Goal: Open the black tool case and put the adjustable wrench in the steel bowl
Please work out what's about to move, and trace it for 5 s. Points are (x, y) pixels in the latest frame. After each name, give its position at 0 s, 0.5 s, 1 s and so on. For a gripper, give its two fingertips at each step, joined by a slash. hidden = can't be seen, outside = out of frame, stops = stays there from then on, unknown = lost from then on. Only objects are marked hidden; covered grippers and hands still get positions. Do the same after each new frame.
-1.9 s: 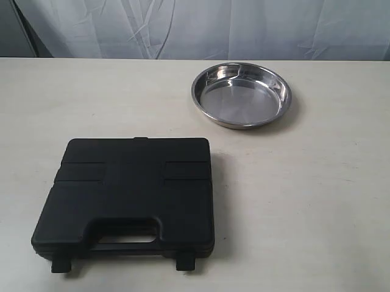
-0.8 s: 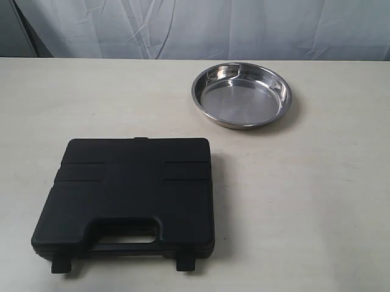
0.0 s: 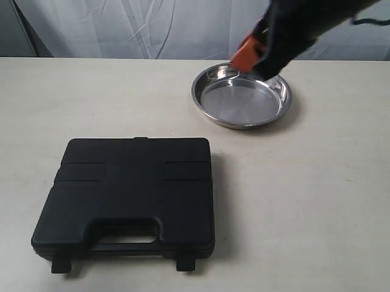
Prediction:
black tool case: (127, 198) (127, 198) (127, 198) (127, 198) (127, 198) (127, 198) (127, 197) (129, 198) (129, 198) (122, 193) (115, 167)
robot's right gripper: (227, 68)/(236, 50) (137, 207)/(136, 172) (111, 269)/(108, 230) (112, 278)/(111, 240) (113, 276)/(113, 240) (114, 274)/(113, 238) (112, 261)/(112, 246) (115, 262)/(115, 248) (114, 255)/(114, 241) (110, 233)/(109, 219) (102, 175)/(101, 163)

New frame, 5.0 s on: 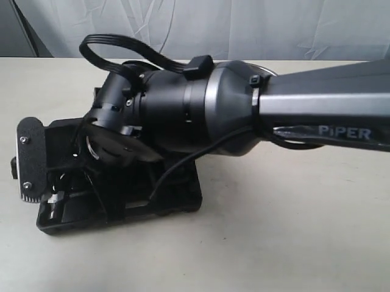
black tool case: (115, 167) (119, 150) (123, 134) (124, 130) stops
robot's right gripper: (102, 175)/(101, 163) (133, 17)/(133, 16) (148, 19)/(148, 19) (182, 68)/(182, 68) (283, 111)/(283, 111) (169, 105)/(169, 105) (87, 141)/(87, 141) (72, 74)/(72, 74) (106, 30)/(106, 30) (137, 55)/(137, 55) (12, 103)/(12, 103)

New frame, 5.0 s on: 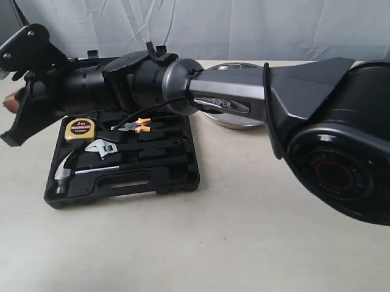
robot's right gripper: (12, 103)/(12, 103) (97, 200)/(97, 200) (124, 155)/(124, 155) (77, 85)/(77, 85) (112, 169)/(112, 169) (58, 71)/(58, 71) (127, 83)/(127, 83) (146, 136)/(146, 136) (121, 140)/(124, 129) (125, 158)/(128, 140) (126, 156)/(129, 138)

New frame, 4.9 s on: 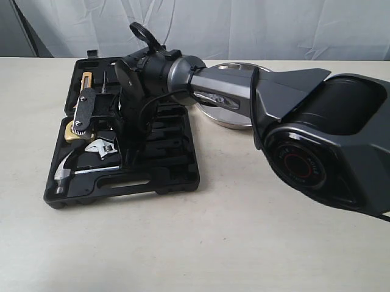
black tool case: (124, 130) (124, 130) (122, 132) (121, 132) (118, 132) (116, 132) stops
adjustable wrench with black handle: (133, 147) (133, 147) (131, 147) (130, 146) (124, 139) (118, 131) (122, 120) (150, 102) (190, 88) (233, 87) (241, 104)
robot's right gripper: (127, 157)/(129, 138) (129, 158)/(130, 146) (125, 156)/(127, 145) (124, 156)/(126, 144) (118, 155)/(121, 144) (106, 135)/(111, 123) (108, 134)/(112, 122) (144, 105)/(149, 96) (178, 90)/(184, 82) (220, 72)/(223, 70) (235, 57)/(235, 57)

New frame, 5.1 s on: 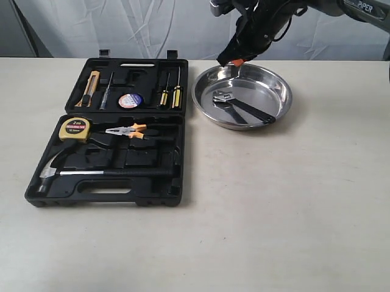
robot's right gripper: (235, 62)/(235, 62) (257, 74)/(257, 74) (312, 99)/(312, 99) (322, 92)/(322, 92) outside outside outside outside outside stops

